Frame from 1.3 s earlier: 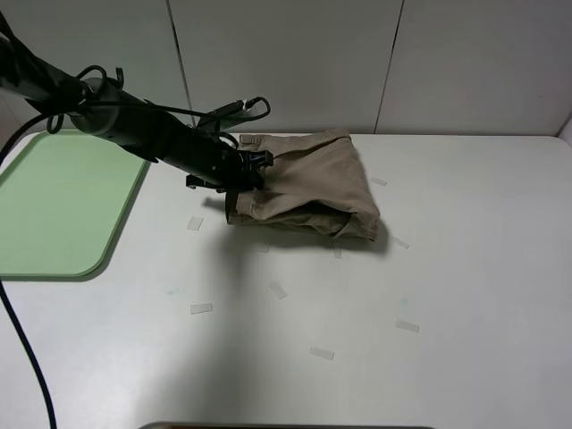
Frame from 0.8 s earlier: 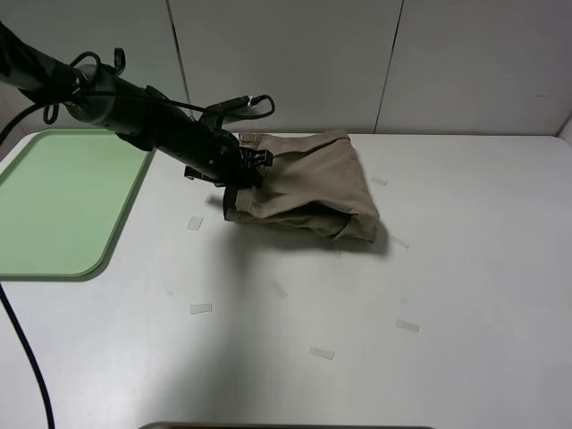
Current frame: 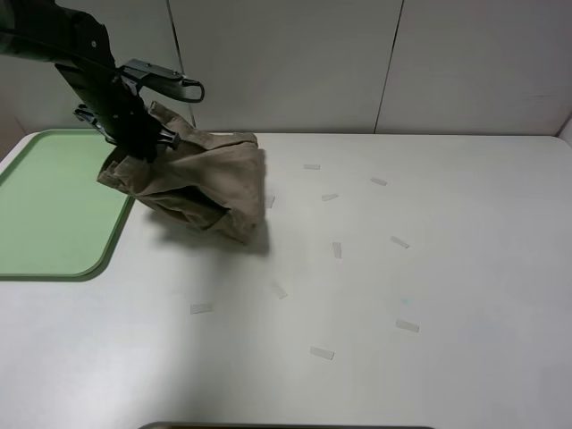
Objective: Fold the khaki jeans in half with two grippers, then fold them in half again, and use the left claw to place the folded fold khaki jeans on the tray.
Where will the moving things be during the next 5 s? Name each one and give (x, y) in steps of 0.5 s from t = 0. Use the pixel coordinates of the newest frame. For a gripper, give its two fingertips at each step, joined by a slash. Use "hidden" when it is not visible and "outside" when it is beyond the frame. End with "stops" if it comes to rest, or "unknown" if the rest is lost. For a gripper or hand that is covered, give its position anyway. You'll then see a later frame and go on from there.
folded khaki jeans: (191, 177) (114, 178) (70, 174) (57, 170) (57, 173) (54, 183) stops
left gripper: (152, 159)/(147, 164) (73, 154)/(68, 158) (23, 153)/(18, 158) (10, 148)/(4, 153) (23, 141)/(4, 146) (43, 135)/(0, 143) outside outside outside outside outside

